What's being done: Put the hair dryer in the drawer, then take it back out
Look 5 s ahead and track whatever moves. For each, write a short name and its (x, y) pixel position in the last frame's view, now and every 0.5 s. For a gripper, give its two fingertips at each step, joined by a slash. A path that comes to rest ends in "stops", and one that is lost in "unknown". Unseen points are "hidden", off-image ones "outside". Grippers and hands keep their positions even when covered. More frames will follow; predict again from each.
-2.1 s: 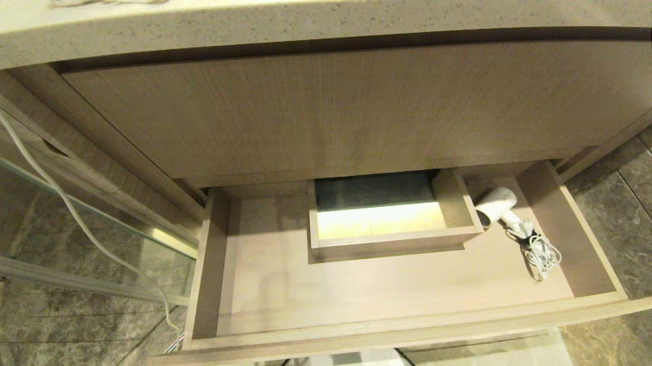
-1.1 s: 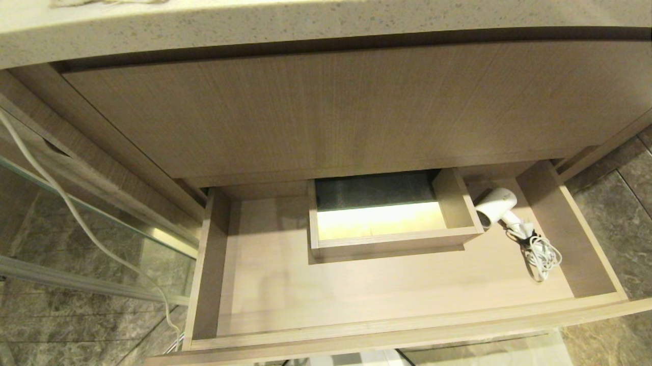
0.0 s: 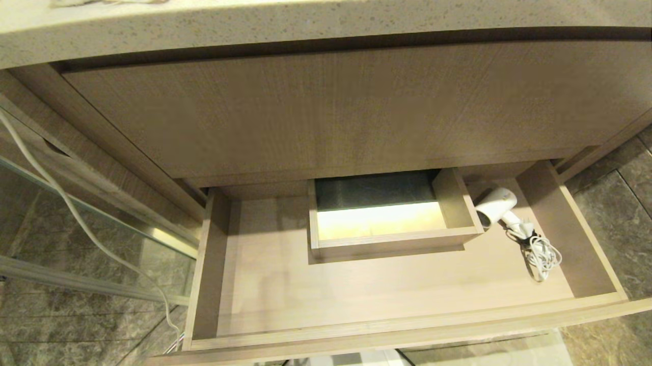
white hair dryer: (512, 220) (512, 220) (512, 220) (512, 220) (512, 220) (512, 220) (512, 220) (512, 220) (512, 220) (512, 221) (530, 220)
robot's right gripper: outside outside outside (589, 251)/(617, 249) (530, 228)/(565, 221) (501, 232)/(530, 224) (510, 230)/(538, 216) (504, 235)/(531, 221) (499, 237)/(525, 224) (507, 232)/(520, 226) (519, 221)/(532, 215)

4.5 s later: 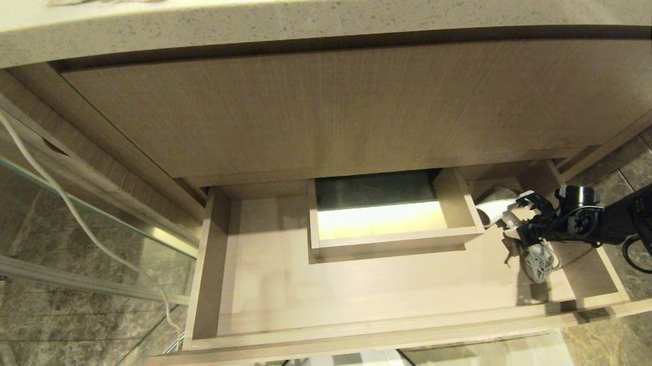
white hair dryer: (512, 221) (531, 220) (550, 220) (587, 213) (629, 195) (643, 175) (646, 168) (647, 166) (649, 159) (648, 159) (650, 146)
light wooden drawer: (395, 262) (395, 262) (395, 262) (395, 262) (395, 262) (395, 262) (394, 264) (390, 269) (387, 274) (384, 279) (382, 281)
robot's right gripper: (507, 231)/(521, 225) (520, 221)/(534, 214) (542, 227)/(555, 221) (580, 232)/(596, 225) (650, 225)/outside outside outside outside outside outside outside

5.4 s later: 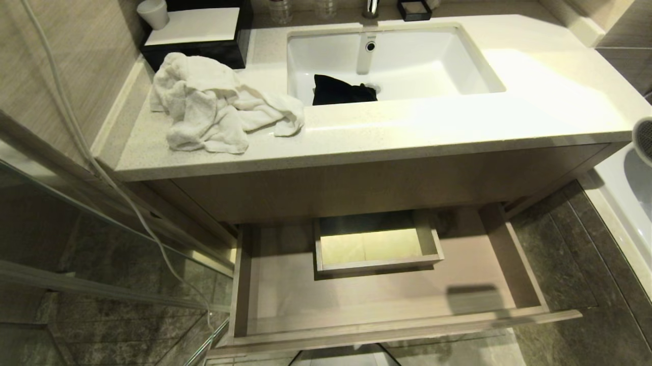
white hair dryer: (647, 140) (646, 142) (644, 126) (635, 104) (614, 115) (606, 129) stops
light wooden drawer: (382, 282) (387, 302) (391, 317) stops
robot's right gripper: outside outside outside outside (617, 132)/(635, 123) (609, 150)/(639, 135) (643, 146)/outside outside outside outside outside

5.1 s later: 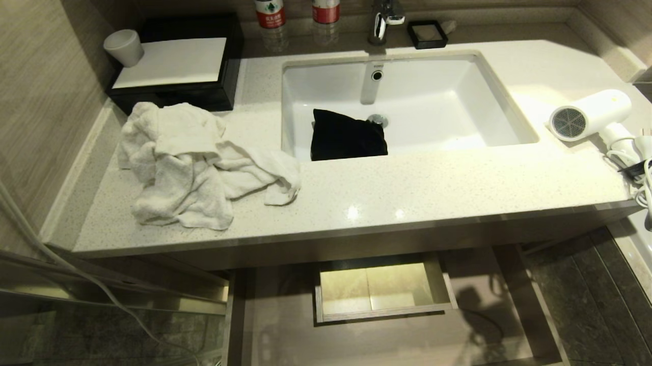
white hair dryer: (607, 130) (607, 130) (607, 130) (607, 130) (604, 127) (590, 112) (571, 88) (556, 68) (556, 49) (576, 27) (612, 8)
light wooden drawer: (392, 322) (392, 322) (392, 322) (392, 322) (391, 319) (387, 304) (382, 285) (379, 263) (378, 249) (380, 244) (384, 241)

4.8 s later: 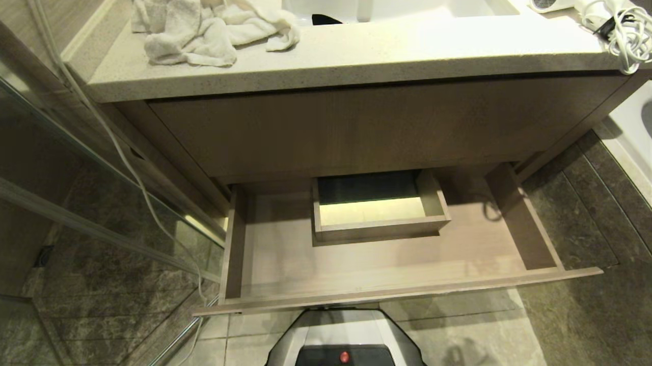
white hair dryer: (594, 12) (640, 3) hidden hidden hidden hidden hidden hidden hidden hidden hidden
light wooden drawer: (382, 241) (386, 240) (391, 250) (397, 260) (403, 267) (405, 267) (405, 267) (405, 268) (405, 268) (405, 268) (403, 259)
robot's right gripper: outside outside outside outside outside (645, 236)/(646, 235) (633, 244)/(634, 243) outside outside (646, 339)/(646, 338) (627, 314)/(628, 314)

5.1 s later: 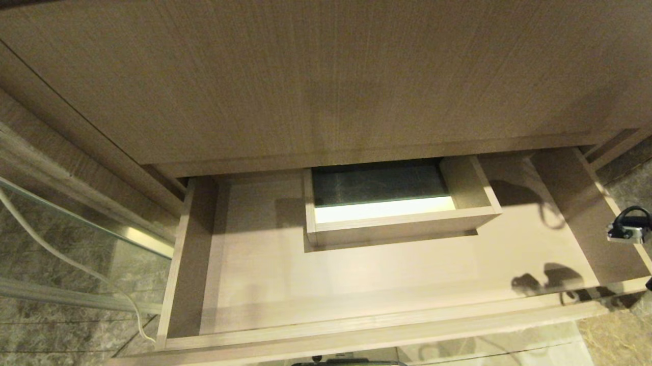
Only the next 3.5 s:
light wooden drawer: (402, 256) (398, 230) (394, 203) (390, 179) stops
robot's right gripper: (619, 302)/(620, 302) (580, 219)/(580, 219) (577, 168)/(577, 167) (608, 220)/(609, 219) outside outside outside outside

